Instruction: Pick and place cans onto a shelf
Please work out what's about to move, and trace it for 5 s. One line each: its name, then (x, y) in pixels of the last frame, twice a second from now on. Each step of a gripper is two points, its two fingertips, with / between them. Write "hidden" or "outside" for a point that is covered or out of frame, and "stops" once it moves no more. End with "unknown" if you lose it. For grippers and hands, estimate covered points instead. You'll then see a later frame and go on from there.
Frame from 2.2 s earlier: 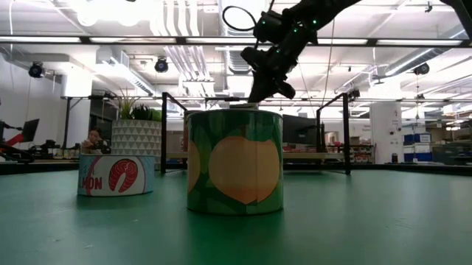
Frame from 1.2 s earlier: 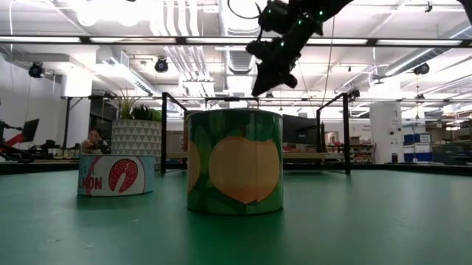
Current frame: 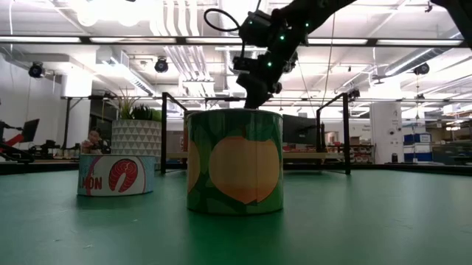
robot's right gripper: (249, 119)/(249, 119) (253, 120)/(253, 120) (252, 120)/(252, 120) (247, 118)/(247, 118) (244, 108)/(244, 108) (249, 38)/(249, 38) (435, 50)/(435, 50) outside outside outside (420, 82)/(420, 82)

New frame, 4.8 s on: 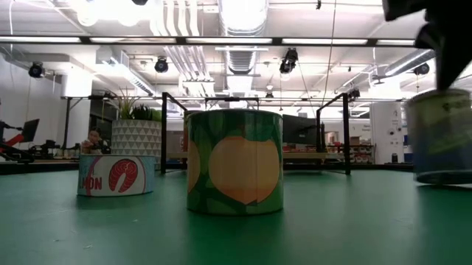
green and blue pea can: (442, 137) (425, 142) (417, 144) (417, 144) (414, 144) (395, 143) (363, 126) (302, 99) hidden hidden hidden
robot's right gripper: (446, 87)/(446, 87) (444, 84)/(444, 84) (422, 80)/(424, 85) (444, 82)/(433, 98) (470, 124)/(438, 130) (421, 127)/(396, 129) (381, 128)/(366, 130) (289, 65)/(300, 72) (259, 109)/(275, 110) (247, 126)/(267, 125) (255, 99)/(275, 103)

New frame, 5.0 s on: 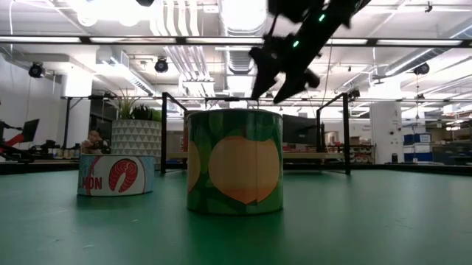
robot's left gripper: outside outside (233, 95)/(233, 95) (244, 113)/(244, 113) (239, 114)/(239, 114) (236, 118)/(236, 118) (236, 120)/(236, 120) (229, 121)/(229, 121) stops
robot's right gripper: (255, 99)/(275, 103) (279, 106)/(279, 107) (272, 111)/(272, 111) (267, 118)/(267, 118) (268, 115)/(268, 115) (271, 118)/(271, 118) (264, 117)/(264, 117) (261, 116)/(261, 116) (265, 120)/(265, 120) (259, 118)/(259, 118) (265, 122)/(265, 122)

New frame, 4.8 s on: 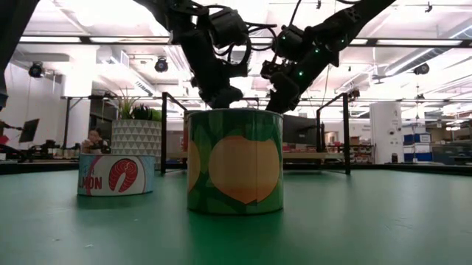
robot's left gripper: (229, 121)/(229, 121) (228, 119)/(228, 119) (231, 80)/(231, 80) (208, 43)/(208, 43) (203, 34)/(203, 34) (205, 35)/(205, 35) (205, 35)/(205, 35) (202, 36)/(202, 36) stops
robot's right gripper: (262, 121)/(262, 121) (273, 123)/(273, 123) (276, 132)/(276, 132) (253, 111)/(253, 111) (257, 114)/(257, 114) (260, 125)/(260, 125) (260, 123)/(260, 123) (267, 106)/(267, 106) (255, 115)/(255, 115) (248, 119)/(248, 119) (246, 117)/(246, 117)

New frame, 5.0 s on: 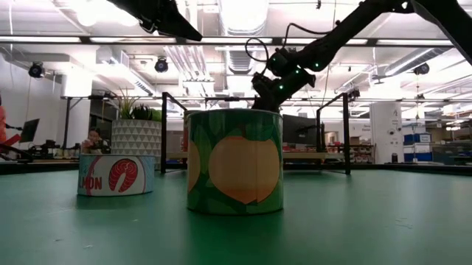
robot's left gripper: (201, 38)/(201, 38) (201, 38)/(201, 38) (201, 38)/(201, 38) (201, 38)/(201, 38) (201, 38)/(201, 38) (201, 38)/(201, 38) (201, 38)/(201, 38) (200, 39)/(200, 39) (212, 47)/(212, 47) (214, 77)/(214, 77) (204, 106)/(204, 106)
robot's right gripper: (246, 117)/(246, 117) (238, 102)/(238, 102) (241, 113)/(241, 113) (243, 117)/(243, 117) (246, 118)/(246, 118) (245, 103)/(245, 103) (248, 75)/(248, 75) (254, 71)/(254, 71) (291, 52)/(291, 52) (302, 47)/(302, 47) (303, 49)/(303, 49)

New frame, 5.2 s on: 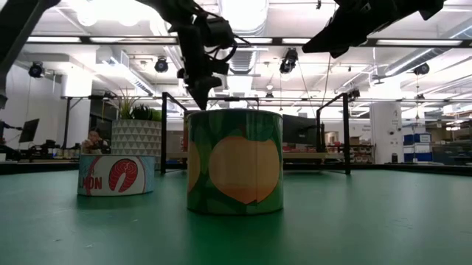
robot's left gripper: (204, 111)/(204, 111) (205, 120)/(205, 120) (204, 119)/(204, 119) (202, 119)/(202, 119) (206, 114)/(206, 114) (208, 108)/(208, 108) (216, 92)/(216, 92) (238, 57)/(238, 57) (207, 90)/(207, 90) (194, 118)/(194, 118) (195, 119)/(195, 119)

